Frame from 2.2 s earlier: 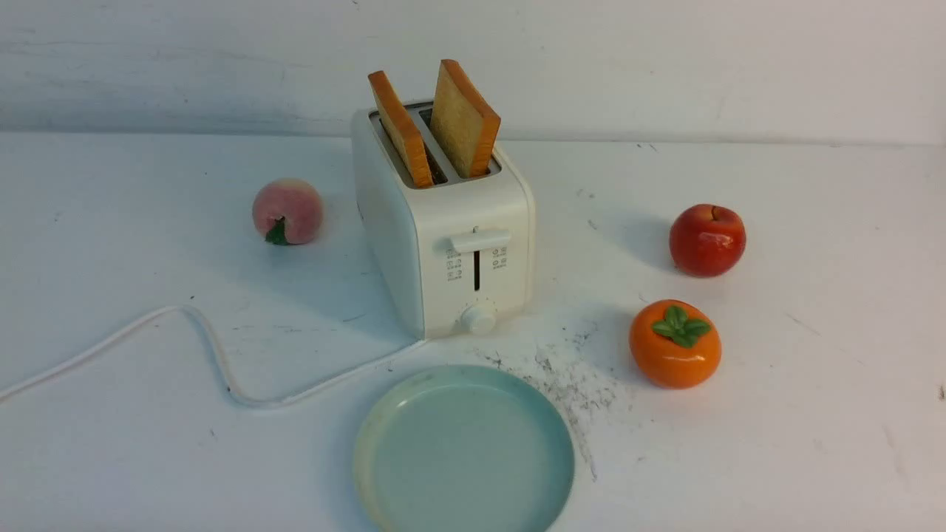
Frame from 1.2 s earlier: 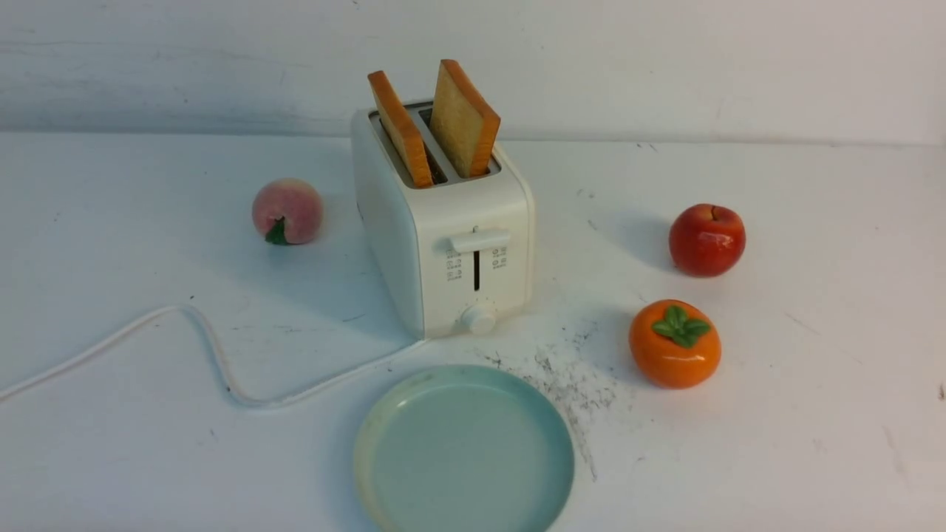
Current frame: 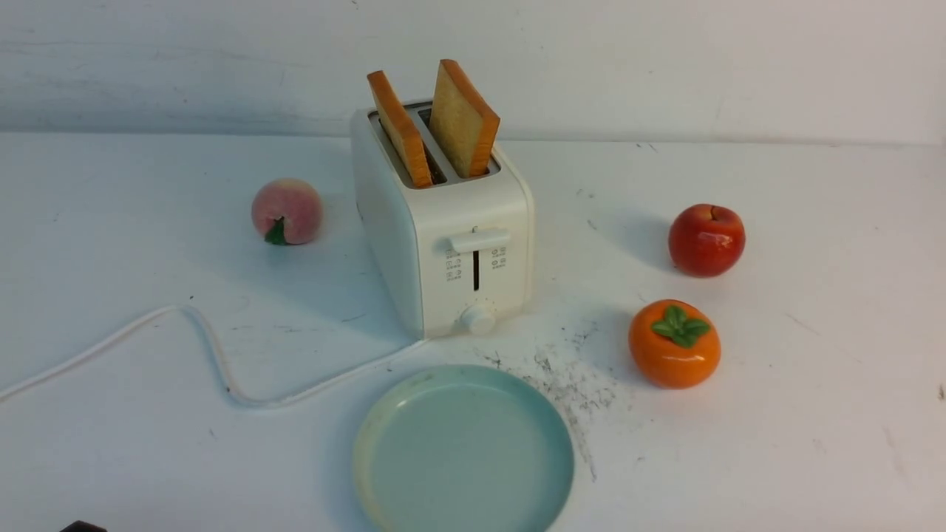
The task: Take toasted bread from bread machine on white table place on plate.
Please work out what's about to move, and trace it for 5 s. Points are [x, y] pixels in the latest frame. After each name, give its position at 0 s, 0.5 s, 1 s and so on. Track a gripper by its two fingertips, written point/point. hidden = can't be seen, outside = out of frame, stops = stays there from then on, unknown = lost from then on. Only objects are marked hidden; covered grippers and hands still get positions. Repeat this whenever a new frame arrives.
slice of toast: [466, 123] [466, 123] [466, 123] [466, 123] [466, 123] [466, 123] [517, 58] [547, 57] [490, 315] [467, 435] [467, 464]
robot's left gripper: outside outside/[85, 529] [59, 520]/[43, 499] [75, 528]/[75, 527] [52, 511]/[52, 511] [29, 496]/[29, 495] [26, 494]/[25, 493] [25, 496]/[23, 493] [26, 499]/[25, 496] [27, 500]/[26, 496] [45, 515]/[44, 510]
robot's right gripper: outside outside outside [784, 419]/[786, 419] [583, 138]/[588, 137] [466, 92]/[514, 87] [470, 128]/[487, 127] outside [570, 319]/[583, 319] [468, 402]/[480, 406] [504, 393]/[558, 380]

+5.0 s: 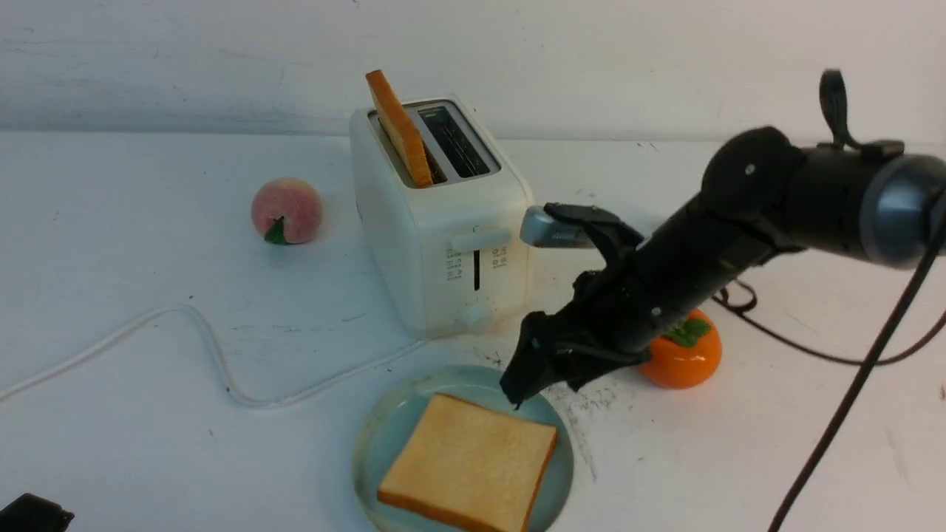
slice of toast: [401, 132] [401, 132] [401, 132] [401, 132] [401, 132] [401, 132] [400, 128] [395, 109] hidden hidden [482, 451]
robot's left gripper: [45, 515]/[44, 510] outside [248, 387]/[248, 387] [392, 151]/[392, 151] [370, 73]/[406, 57] [366, 117]/[411, 99] [368, 132]/[412, 119] [376, 69]/[386, 66] outside [461, 434]/[472, 434] [467, 439]/[478, 439]
robot's right gripper: [504, 393]/[558, 380] [773, 145]/[780, 143] outside outside outside outside outside outside outside outside outside

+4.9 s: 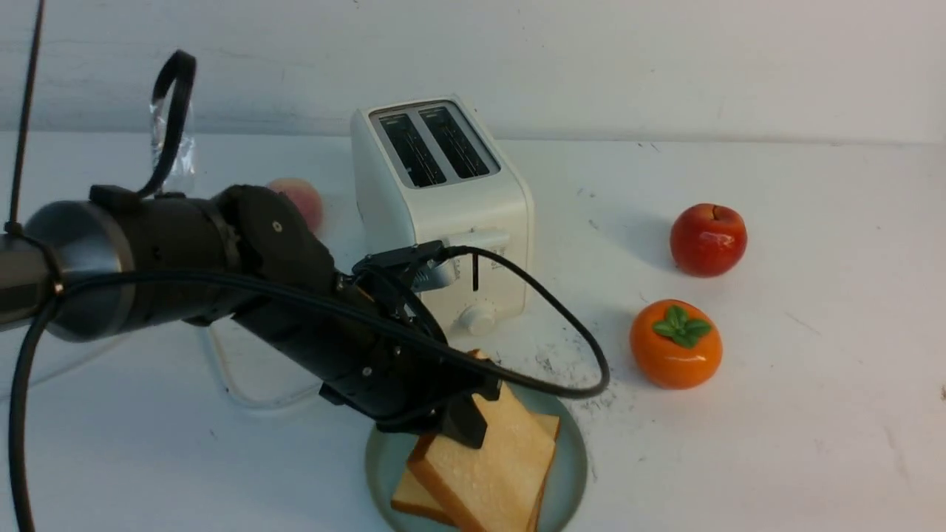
robot's left gripper: [468, 437]/[478, 437] [458, 434]/[479, 435] [431, 400]/[487, 405] [419, 335]/[476, 345] [431, 274]/[431, 274] [430, 309]/[430, 309] [430, 304]/[430, 304] [431, 271]/[431, 272] [430, 258]/[431, 258] [381, 237]/[381, 237] [10, 446]/[11, 447]

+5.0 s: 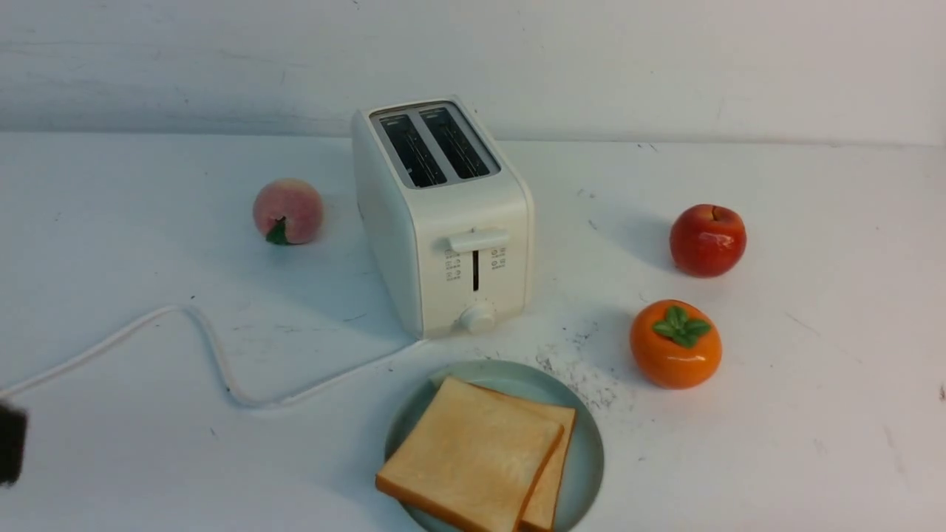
robot's left gripper: [23, 421]/[24, 421] [74, 509]/[75, 509] outside outside [64, 515]/[71, 516] outside outside outside stops

